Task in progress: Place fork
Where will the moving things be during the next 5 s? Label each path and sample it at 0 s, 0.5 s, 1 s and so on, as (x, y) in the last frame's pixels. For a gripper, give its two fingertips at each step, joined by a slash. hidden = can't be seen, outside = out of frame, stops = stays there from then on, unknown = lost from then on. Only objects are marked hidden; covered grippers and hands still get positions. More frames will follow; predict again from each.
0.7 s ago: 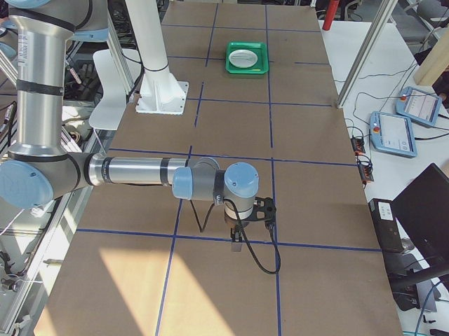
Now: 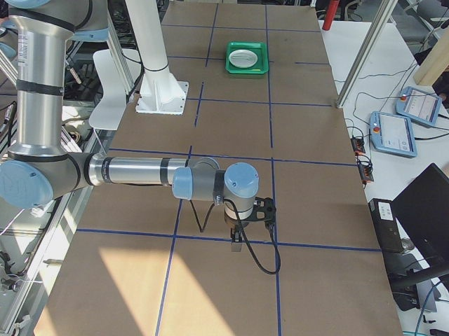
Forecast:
pale plastic fork: (243, 58) (243, 58) (243, 58) (243, 58) (243, 58) (243, 58) (243, 58) (242, 58) (242, 58) (248, 50) (247, 48)
right gripper: outside outside outside outside (251, 52)/(251, 49) (247, 55)/(247, 53) (244, 59)/(244, 56) (242, 60)/(242, 57) (240, 60)/(240, 57) (247, 51)/(247, 49) (246, 47)/(246, 45)

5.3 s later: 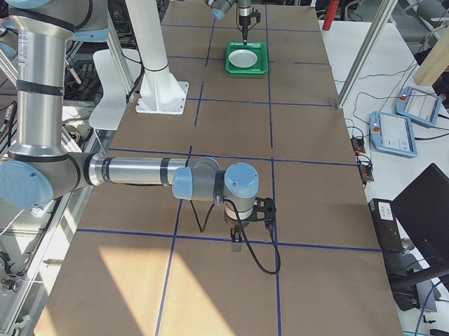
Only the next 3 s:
right gripper: (245, 45)/(245, 43) (246, 37)/(246, 34) (247, 28)/(247, 25) outside outside outside outside

